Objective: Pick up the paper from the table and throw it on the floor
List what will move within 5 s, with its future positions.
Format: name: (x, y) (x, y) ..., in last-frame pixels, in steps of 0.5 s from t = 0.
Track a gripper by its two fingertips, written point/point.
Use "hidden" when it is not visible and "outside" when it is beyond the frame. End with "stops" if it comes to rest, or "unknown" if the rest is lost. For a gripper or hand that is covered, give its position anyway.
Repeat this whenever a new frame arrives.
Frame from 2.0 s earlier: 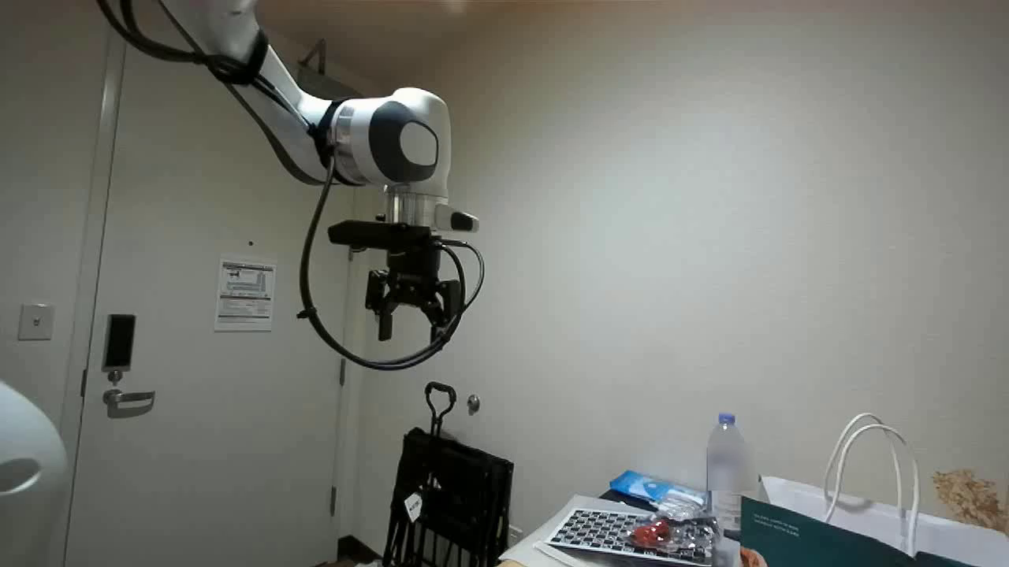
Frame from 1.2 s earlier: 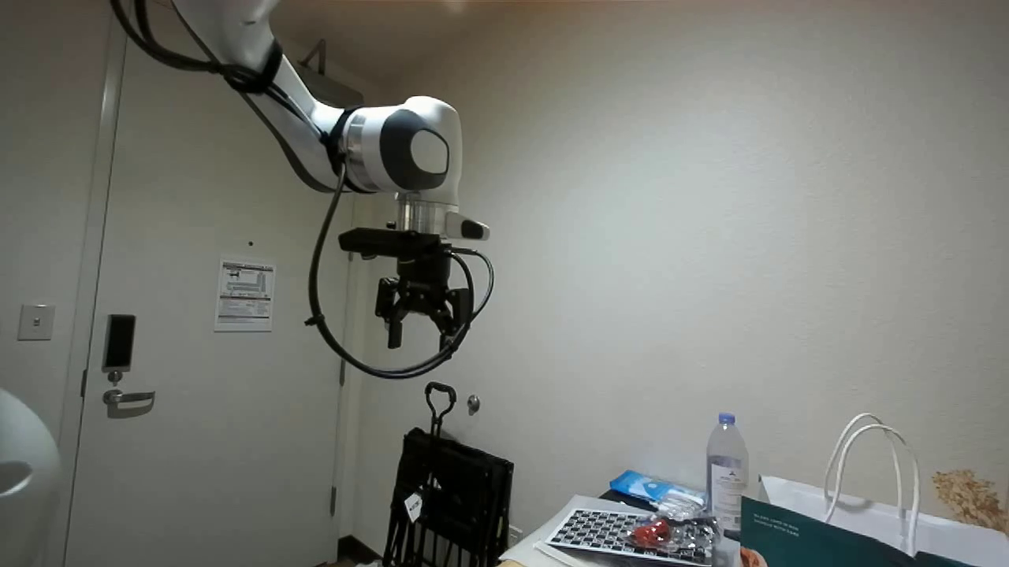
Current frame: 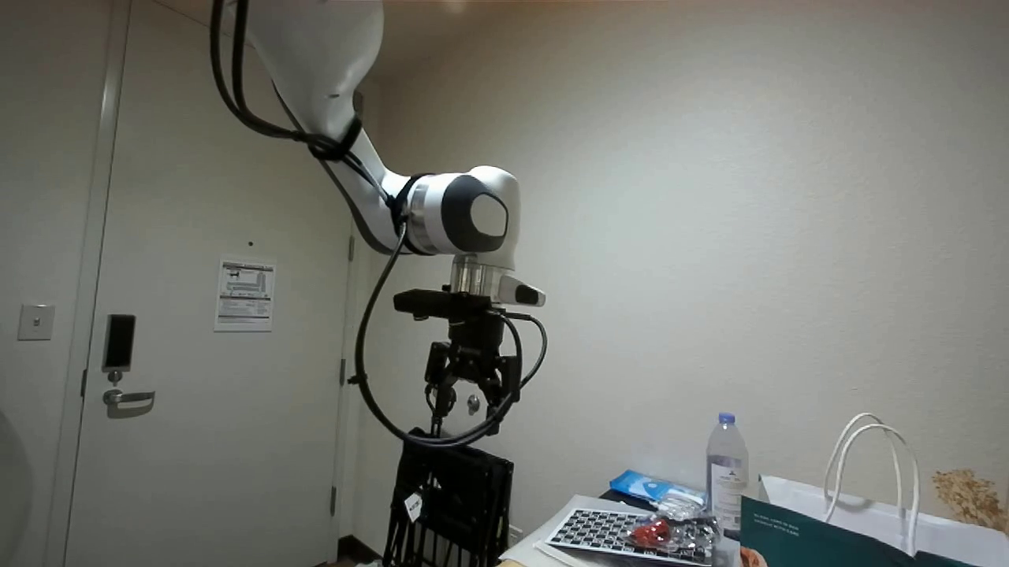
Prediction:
gripper: (489, 434)/(443, 418) (541, 528)/(477, 514) (558, 554)/(493, 539) outside/(505, 562) outside outside outside outside outside outside outside

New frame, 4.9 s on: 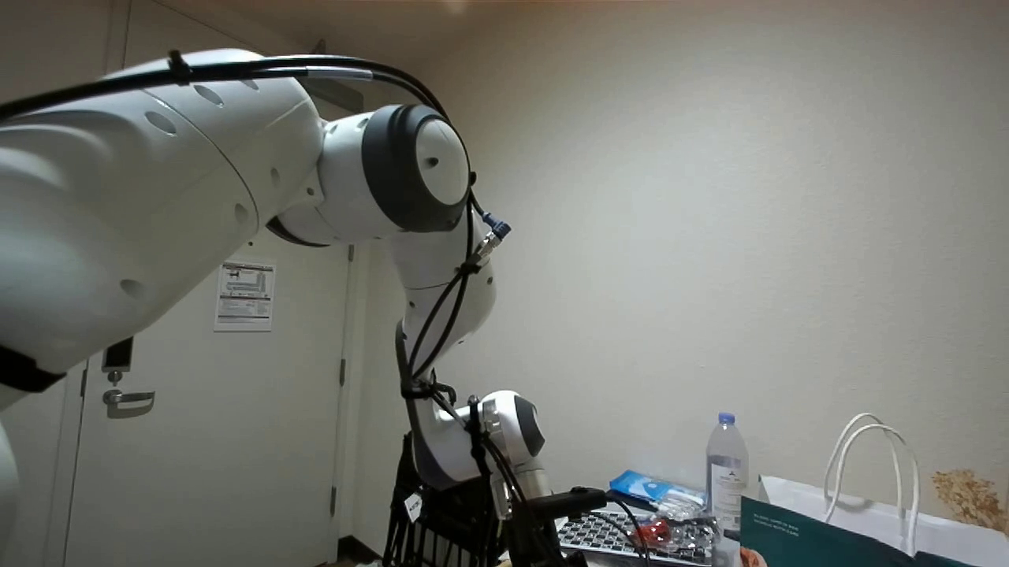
gripper: outside outside outside outside (498, 554)/(491, 559) (523, 556)/outside (556, 563)/outside stops

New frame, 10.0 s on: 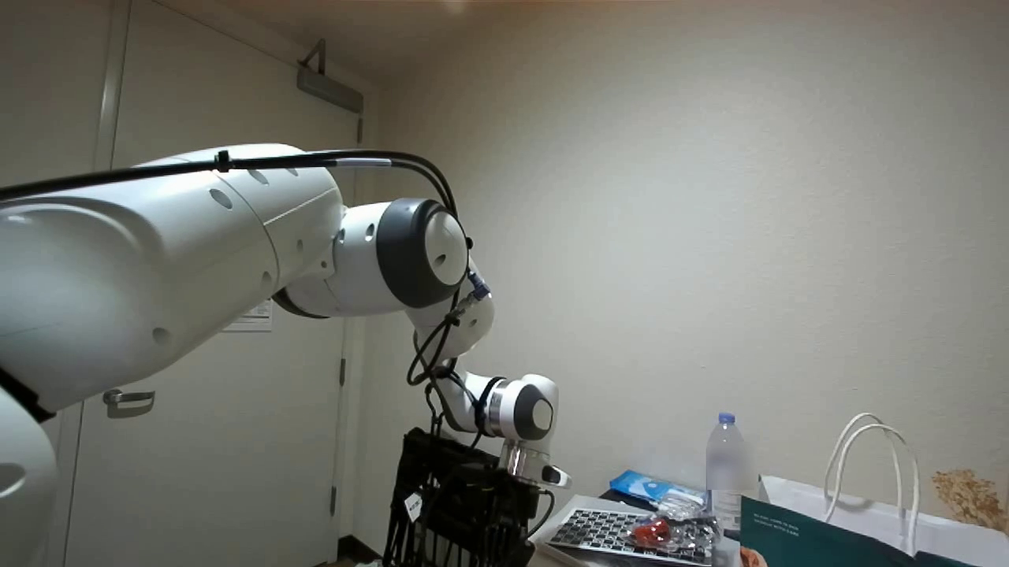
gripper: outside outside outside outside outside outside outside/(498, 565) (501, 559)/(486, 544) (498, 557)/(483, 542) (498, 557)/(483, 542) outside/(496, 562)

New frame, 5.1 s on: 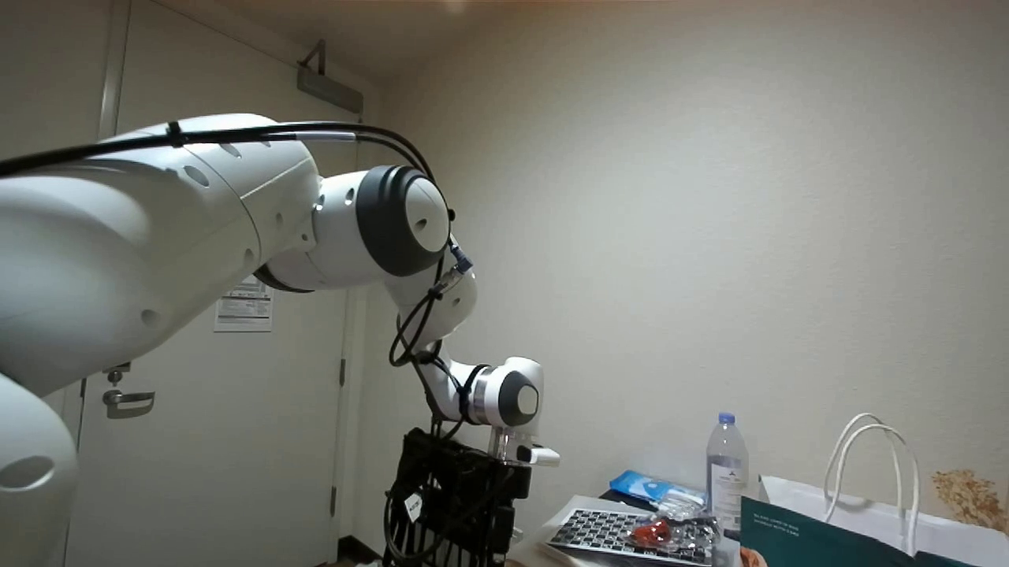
small yellow-green paper: hidden hidden hidden hidden hidden hidden (514, 563) (517, 559) (511, 550) (473, 541) (424, 535)
gripper: outside/(498, 563) outside outside outside outside outside outside outside (502, 562)/(501, 562) (458, 540)/(458, 540) (414, 542)/(413, 542)

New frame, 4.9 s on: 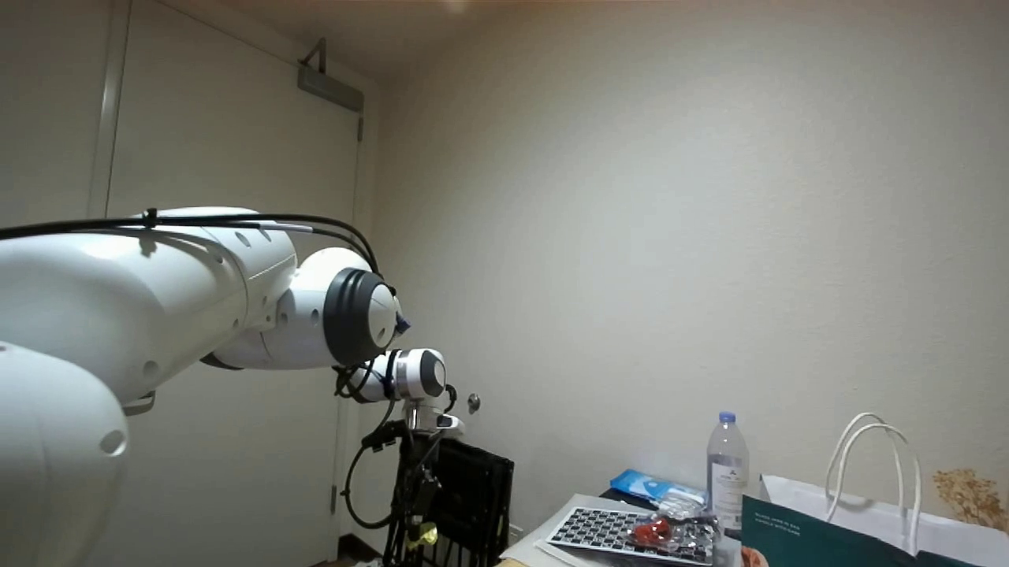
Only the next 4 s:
gripper: (414, 541)/(413, 541) (409, 556)/(408, 556) outside outside outside outside stops

